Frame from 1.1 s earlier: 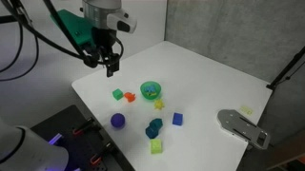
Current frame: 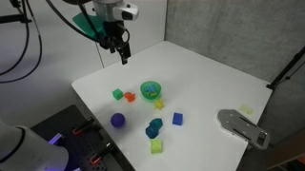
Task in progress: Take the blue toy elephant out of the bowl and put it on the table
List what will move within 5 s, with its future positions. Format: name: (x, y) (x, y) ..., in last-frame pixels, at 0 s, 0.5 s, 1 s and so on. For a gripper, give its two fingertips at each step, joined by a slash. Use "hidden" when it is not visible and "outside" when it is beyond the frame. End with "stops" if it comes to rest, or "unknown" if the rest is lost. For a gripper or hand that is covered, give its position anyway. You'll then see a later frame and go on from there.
blue toy elephant: (150, 89) (150, 89) (150, 89) (150, 89) (150, 89) (150, 89) (150, 89) (150, 89) (150, 89) (149, 88) (144, 94)
gripper: (124, 64)/(113, 54) (136, 64)/(126, 55) (146, 70)/(137, 62) (151, 79)/(143, 72) (154, 85)/(146, 79) (154, 89)/(147, 82) (154, 92)/(147, 85) (153, 93)/(147, 86) (150, 94)/(146, 88) (150, 90)/(149, 88) (148, 81)/(148, 81)

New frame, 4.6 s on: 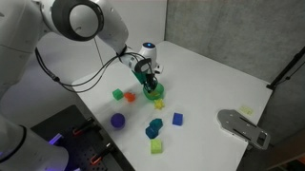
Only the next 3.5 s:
blue toy elephant: (149, 88) (142, 96) (135, 104) (132, 113) (134, 118) stops
gripper: (150, 88)/(149, 87) (147, 80)/(147, 80) (137, 85)/(134, 83) (134, 89)/(126, 83) (141, 82)/(132, 76) (148, 71)/(137, 66) (145, 65)/(132, 59) (137, 62)/(124, 53)

